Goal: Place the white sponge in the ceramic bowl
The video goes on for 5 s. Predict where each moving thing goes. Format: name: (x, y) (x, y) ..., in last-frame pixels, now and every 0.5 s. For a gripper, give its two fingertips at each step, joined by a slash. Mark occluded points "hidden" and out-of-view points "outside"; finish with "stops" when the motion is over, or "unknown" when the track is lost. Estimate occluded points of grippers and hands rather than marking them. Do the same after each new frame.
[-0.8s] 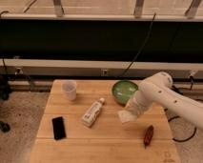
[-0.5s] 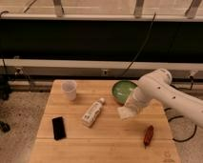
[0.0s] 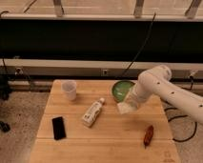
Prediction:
white sponge: (126, 107) (126, 102) (125, 98) (125, 94) (125, 93) stops
robot's right gripper: (130, 104)/(129, 103) (130, 100)/(128, 99) (129, 96)/(127, 95) (129, 93)/(128, 93) (130, 92)/(128, 92) (129, 92)/(128, 91) (129, 92)/(128, 91) (129, 92)/(127, 91) (129, 92)/(127, 91) (129, 91)/(127, 91) (132, 93)/(124, 89)

